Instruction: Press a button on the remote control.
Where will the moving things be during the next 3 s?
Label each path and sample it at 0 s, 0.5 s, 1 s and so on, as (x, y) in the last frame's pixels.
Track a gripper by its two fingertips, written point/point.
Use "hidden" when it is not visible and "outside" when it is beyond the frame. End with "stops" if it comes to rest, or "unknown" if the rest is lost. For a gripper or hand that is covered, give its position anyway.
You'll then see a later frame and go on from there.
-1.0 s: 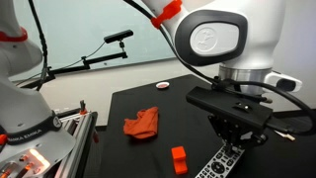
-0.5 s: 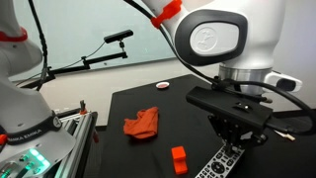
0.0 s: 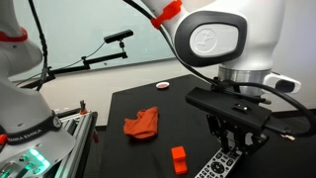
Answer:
gripper: (232, 158)/(225, 153) (233, 142)/(206, 127) (216, 129)/(187, 114) (208, 81)/(184, 77) (191, 55)/(173, 56) (180, 52)/(164, 53) (177, 54)/(162, 54)

